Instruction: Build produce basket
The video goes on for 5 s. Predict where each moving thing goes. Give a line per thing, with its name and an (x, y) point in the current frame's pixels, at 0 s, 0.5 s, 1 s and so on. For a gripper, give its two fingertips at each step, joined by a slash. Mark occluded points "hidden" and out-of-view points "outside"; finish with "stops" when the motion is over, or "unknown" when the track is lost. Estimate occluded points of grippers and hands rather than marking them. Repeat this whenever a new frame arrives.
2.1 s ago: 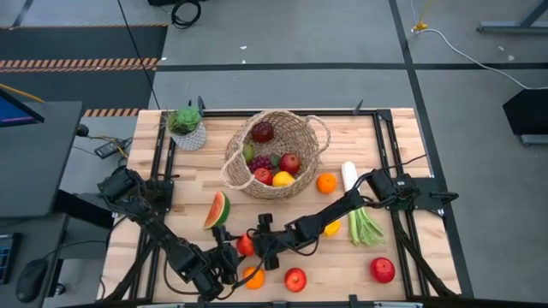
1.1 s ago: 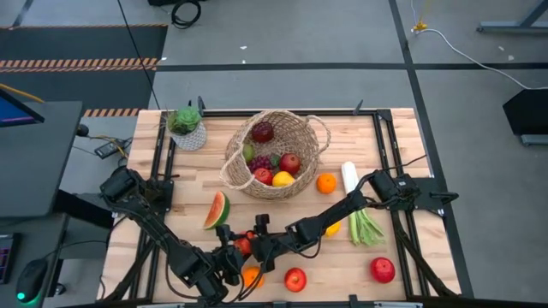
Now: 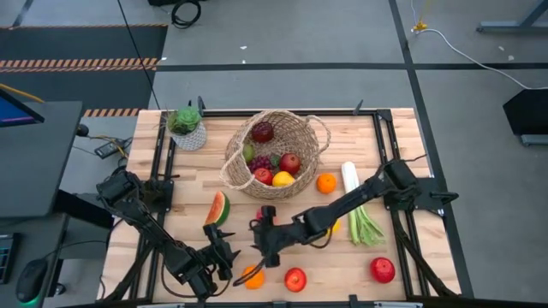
red-orange apple: (266, 216) (267, 215) (267, 213) (267, 211) (267, 211) (267, 211) (268, 213) (269, 215) (271, 217) (292, 234) (327, 258)
robot's left gripper: (235, 234)/(240, 250) (240, 229)/(244, 245) (255, 222)/(256, 236) (245, 224)/(246, 236) (236, 202)/(237, 212) (246, 204)/(246, 214) (255, 206)/(254, 216) (259, 210)/(259, 219) (262, 216)/(262, 226) (265, 220)/(264, 230) (282, 223)/(281, 231)
robot's right gripper: (251, 246)/(250, 231) (270, 240)/(270, 224) (295, 232)/(295, 218) (300, 230)/(301, 216) (298, 228)/(300, 214) (288, 222)/(290, 208) (280, 219)/(283, 206) (276, 222)/(278, 209) (277, 224)/(279, 210) (275, 231)/(277, 217) (269, 244)/(268, 228)

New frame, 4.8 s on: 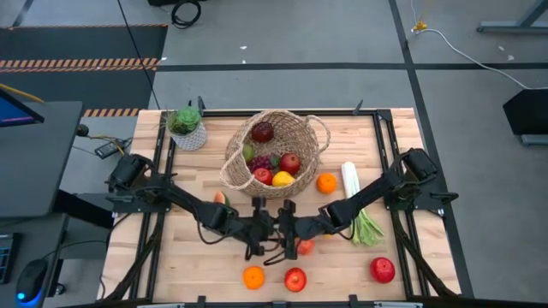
red-orange apple: (305, 245) (360, 279) (372, 278) (384, 277) stops
red apple: (295, 280) (295, 280) (295, 280) (295, 280) (295, 280) (295, 280) (293, 279) (290, 277) (287, 276) (286, 275) (281, 266)
red pomegranate: (382, 270) (382, 270) (387, 263) (391, 256) (393, 252) stops
robot's left gripper: (278, 221)/(278, 229) (271, 227)/(270, 234) (267, 235)/(266, 243) (264, 250)/(262, 260) (274, 265)/(270, 279) (275, 269)/(271, 283) (276, 269)/(271, 284) (277, 273)/(272, 287) (284, 264)/(280, 279) (285, 265)/(280, 279) (289, 260)/(284, 274)
robot's right gripper: (267, 239)/(267, 224) (297, 248)/(296, 232) (336, 268)/(340, 253) (326, 282)/(326, 266) (315, 291)/(311, 275) (309, 287)/(306, 270) (297, 290)/(294, 270) (293, 290)/(290, 271) (285, 281)/(283, 262) (285, 278)/(281, 259) (274, 272)/(271, 252)

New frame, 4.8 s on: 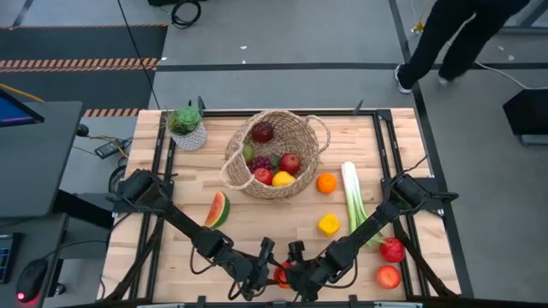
red apple: (285, 275) (275, 253) (275, 204) (275, 155) (273, 147) (275, 143) (280, 144) stops
robot's left gripper: (287, 263)/(282, 277) (288, 245)/(284, 260) (285, 200)/(285, 217) (281, 146)/(284, 161) (269, 130)/(275, 142) (258, 130)/(264, 142) (258, 176)/(261, 190) (234, 221)/(235, 234) (222, 213)/(227, 224) (214, 203)/(223, 216) (210, 201)/(219, 214)
robot's right gripper: (283, 277)/(279, 258) (268, 258)/(267, 237) (265, 213)/(267, 191) (267, 165)/(274, 146) (280, 153)/(287, 135) (283, 151)/(289, 133) (292, 180)/(295, 162) (320, 232)/(321, 215) (317, 246)/(318, 230) (312, 242)/(313, 226) (306, 245)/(307, 228)

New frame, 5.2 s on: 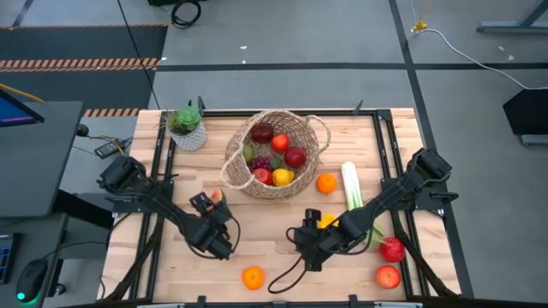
watermelon slice: (215, 208) (214, 208) (213, 207) (217, 210) (223, 213) (235, 219) (242, 221) (242, 221) (242, 221) (244, 223) (244, 228)
robot's left gripper: (212, 203)/(220, 217) (194, 191)/(201, 205) (181, 180)/(183, 193) (199, 189)/(201, 202) (209, 195)/(209, 209) (235, 213)/(233, 225) (234, 224)/(232, 234) (215, 196)/(214, 203) (221, 191)/(221, 196) (229, 197)/(229, 199) (237, 216)/(237, 218)
robot's right gripper: (296, 250)/(296, 233) (288, 249)/(288, 232) (278, 243)/(278, 227) (273, 244)/(273, 228) (260, 242)/(261, 227) (249, 229)/(252, 214) (254, 228)/(257, 214) (255, 227)/(258, 212) (255, 228)/(258, 214) (255, 228)/(258, 214) (256, 238)/(258, 223)

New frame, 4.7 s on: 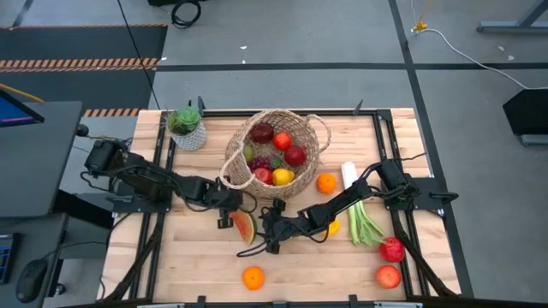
watermelon slice: (244, 224) (244, 230) (244, 236) (244, 241) (243, 242) (242, 244) (249, 242) (256, 241) (265, 221) (274, 175) (280, 147)
robot's left gripper: (236, 205)/(236, 207) (238, 221)/(238, 223) (229, 236)/(228, 238) (227, 240)/(227, 241) (240, 239)/(240, 240) (241, 243)/(241, 244) (241, 240)/(241, 241) (246, 239)/(245, 240) (246, 238)/(245, 240) (249, 238)/(248, 240) (251, 238)/(251, 239)
robot's right gripper: (255, 230)/(258, 215) (257, 239)/(258, 224) (255, 247)/(256, 233) (253, 240)/(255, 227) (250, 240)/(253, 228) (240, 249)/(242, 236) (244, 245)/(245, 234) (250, 249)/(249, 238) (273, 236)/(273, 223) (290, 172)/(294, 159) (285, 146)/(291, 135)

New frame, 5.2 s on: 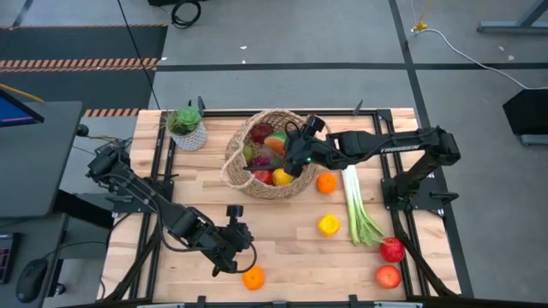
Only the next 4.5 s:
watermelon slice: (281, 145) (284, 163) stops
robot's left gripper: (254, 239)/(254, 240) (272, 240)/(272, 241) (283, 239)/(283, 240) (292, 237)/(291, 239) (307, 230)/(307, 233) (310, 212)/(310, 221) stops
robot's right gripper: (284, 147)/(292, 131) (291, 164)/(299, 145) (331, 202)/(341, 184) (337, 234)/(343, 217) (340, 233)/(344, 215) (337, 233)/(339, 215) (328, 234)/(328, 215) (324, 229)/(327, 211) (323, 231)/(324, 218) (322, 233)/(323, 221)

